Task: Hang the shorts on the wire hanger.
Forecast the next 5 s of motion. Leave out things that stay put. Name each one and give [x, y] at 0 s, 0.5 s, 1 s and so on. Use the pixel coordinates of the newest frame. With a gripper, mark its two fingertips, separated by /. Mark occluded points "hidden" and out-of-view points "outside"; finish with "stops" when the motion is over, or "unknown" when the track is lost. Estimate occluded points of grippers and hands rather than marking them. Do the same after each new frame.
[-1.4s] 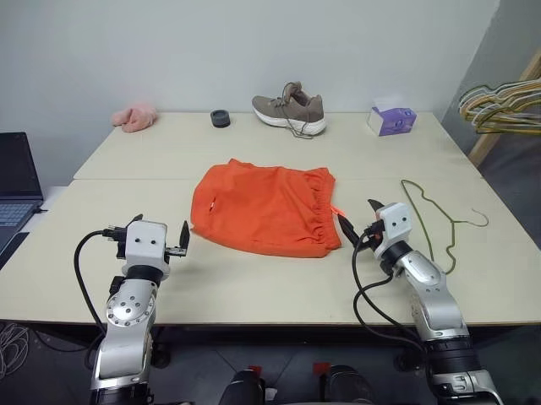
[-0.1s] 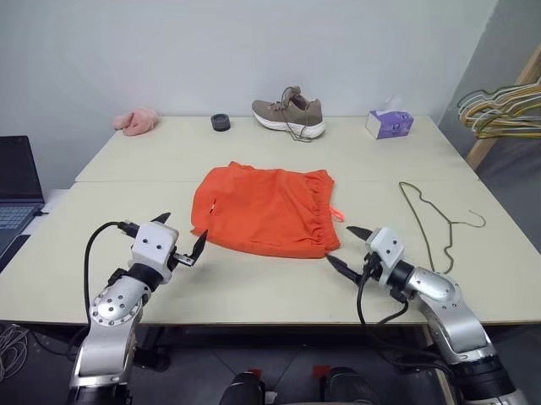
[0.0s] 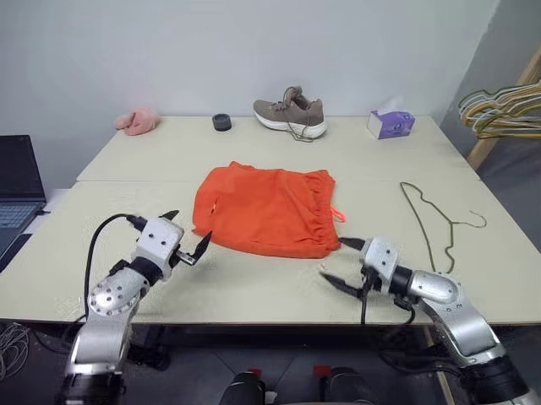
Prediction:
orange shorts: [266, 211] [259, 211] [252, 212] [247, 215] [245, 231] [253, 214] [237, 99] [250, 187] [253, 228] [255, 240] [256, 242]
olive green wire hanger: [440, 224] [431, 221] [423, 217] [417, 214] [415, 211] [415, 212] [410, 206] [403, 201] [414, 210] stops
left gripper: [179, 211]/[212, 231] [180, 213]/[208, 234] [180, 215]/[204, 238] [184, 229]/[199, 245] [190, 287]/[196, 293] [209, 219]/[211, 222] [181, 47]/[183, 51] [184, 246]/[185, 250] [185, 301]/[187, 305] [191, 317]/[192, 329] [224, 253]/[235, 286]
right gripper: [319, 272]/[337, 239] [313, 269]/[325, 235] [308, 267]/[313, 231] [302, 260]/[303, 229] [317, 261]/[317, 252] [315, 224]/[315, 219] [316, 67]/[317, 62] [303, 218]/[302, 214] [326, 264]/[326, 261] [336, 288]/[329, 273] [339, 254]/[340, 220]

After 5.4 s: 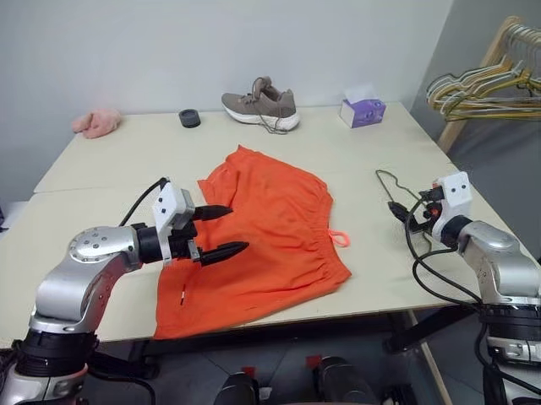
orange shorts: [252, 245] [235, 249] [233, 250] [232, 251] [230, 251] [230, 251] [227, 251] [228, 251] [234, 247] stops
olive green wire hanger: [414, 208] [396, 204] [389, 207] [368, 197] [316, 177] [277, 191] [265, 192] [265, 192] [265, 219] [270, 230] [275, 237]
left gripper: [234, 210]/[250, 244] [243, 202]/[253, 239] [240, 201]/[251, 238] [224, 191]/[240, 223] [202, 179]/[222, 200] [222, 218]/[232, 243] [230, 230]/[236, 241] [234, 239]/[238, 244] [225, 253]/[227, 258] [228, 259]/[230, 264] [231, 264]/[232, 268]
right gripper: [388, 202]/[418, 192] [402, 209]/[419, 192] [399, 208]/[409, 198] [382, 195]/[386, 189] [333, 169]/[334, 165] [295, 179]/[295, 175] [284, 178]/[284, 174] [284, 205]/[284, 192] [331, 234]/[338, 192] [319, 253]/[321, 227] [316, 259]/[318, 247]

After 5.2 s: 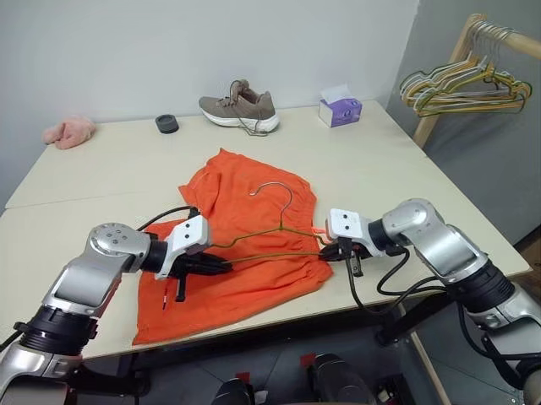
orange shorts: [234, 247] [234, 247] [232, 247] [234, 247] [230, 247] [230, 243] [234, 236] [234, 228] [227, 228] [220, 232] [211, 238]
olive green wire hanger: [277, 239] [309, 229] [373, 224] [372, 235] [368, 230] [347, 225] [328, 211] [302, 179] [288, 173] [273, 181] [258, 194]
left gripper: [232, 265]/[233, 269] [227, 230]/[238, 256] [215, 278]/[227, 300] [221, 257]/[237, 279] [213, 240]/[232, 262] [223, 237]/[240, 263] [228, 234]/[244, 261] [227, 226]/[245, 251] [219, 215]/[239, 239] [206, 189]/[226, 216] [209, 175]/[219, 213]
right gripper: [318, 257]/[320, 251] [345, 256]/[346, 252] [393, 269]/[395, 266] [393, 290]/[395, 287] [388, 281]/[390, 278] [354, 274]/[356, 271] [325, 250]/[327, 246] [320, 230]/[321, 226] [307, 220]/[309, 216] [302, 218]/[304, 215] [300, 219]/[302, 216]

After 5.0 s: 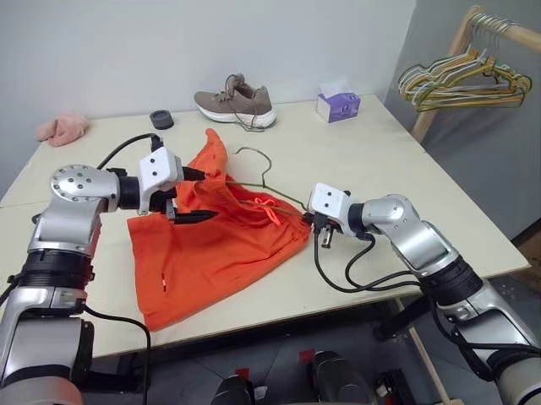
orange shorts: [211, 238] [209, 243] [207, 246] [196, 251] [193, 253] [196, 251] [221, 263] [221, 265] [220, 269] [219, 272] [216, 272]
olive green wire hanger: [258, 194] [247, 204] [243, 211] [237, 192] [235, 190] [228, 182] [218, 213] [211, 224] [210, 230] [208, 234] [199, 236]
left gripper: [209, 175]/[219, 213] [215, 189]/[225, 219] [219, 219]/[222, 222] [211, 213]/[214, 216] [210, 212]/[212, 215] [206, 212]/[209, 215] [195, 246]/[197, 249] [188, 258]/[189, 262] [186, 261]/[188, 265] [184, 265]/[186, 268] [177, 262]/[179, 265]
right gripper: [300, 219]/[302, 216] [296, 221]/[297, 217] [295, 224]/[295, 216] [283, 236]/[303, 212] [274, 248]/[294, 222] [289, 229]/[292, 225] [309, 214]/[312, 211] [309, 219]/[311, 215] [308, 223]/[310, 220] [307, 226]/[310, 222] [304, 231]/[307, 225]

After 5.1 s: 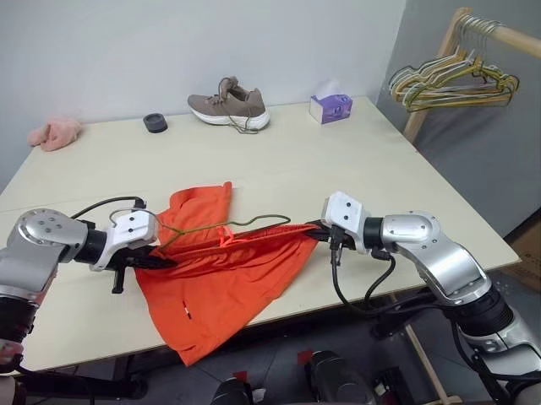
orange shorts: [216, 272] [211, 275] [207, 273] [201, 268] [199, 263] [208, 261] [210, 262] [216, 263] [229, 264] [258, 260] [309, 251]
olive green wire hanger: [197, 236] [194, 244] [190, 243] [192, 242] [198, 241] [206, 244] [209, 247] [217, 247] [237, 240] [270, 218] [339, 198]
left gripper: [176, 262]/[178, 265] [170, 269]/[172, 273] [162, 265]/[164, 268] [164, 257]/[165, 260] [169, 249]/[171, 253] [180, 251]/[182, 254] [183, 253]/[185, 257] [190, 255]/[191, 259] [190, 233]/[197, 244] [179, 202]/[195, 224] [216, 207]/[230, 236]
right gripper: [303, 232]/[306, 225] [300, 235]/[303, 229] [291, 235]/[292, 228] [279, 239]/[280, 233] [273, 247]/[274, 240] [279, 260]/[282, 239] [283, 266]/[285, 239] [273, 263]/[273, 244] [285, 253]/[286, 248] [312, 244]/[313, 240] [364, 236]/[366, 233]

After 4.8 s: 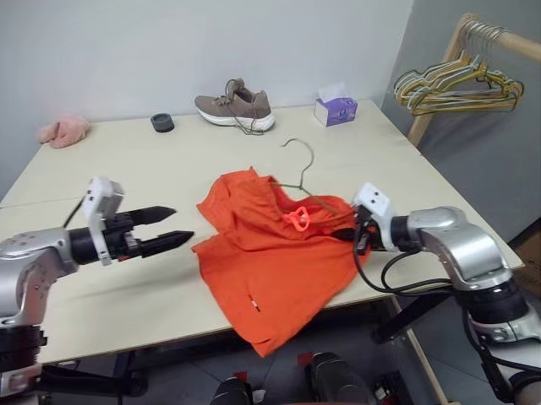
orange shorts: [279, 256] [355, 245] [436, 220] [489, 207] [507, 198] [506, 198] [510, 205] [515, 210] [489, 206] [486, 210] [490, 213]
olive green wire hanger: [295, 202] [404, 191] [506, 183] hidden hidden hidden hidden hidden hidden hidden hidden
left gripper: [178, 210]/[195, 233] [274, 203]/[281, 240] [311, 175]/[322, 221] [329, 158]/[347, 203] [335, 153]/[357, 198] [338, 154]/[360, 198] [339, 154]/[361, 199] [340, 154]/[362, 199] [338, 159]/[359, 203] [295, 171]/[322, 205] [226, 185]/[264, 204]
right gripper: [330, 235]/[331, 232] [416, 237]/[418, 234] [479, 224]/[482, 221] [517, 197]/[519, 193] [519, 188]/[522, 184] [512, 181]/[515, 177] [520, 154]/[523, 150] outside [515, 133]/[532, 112] [463, 153]/[482, 130] [382, 174]/[403, 151]

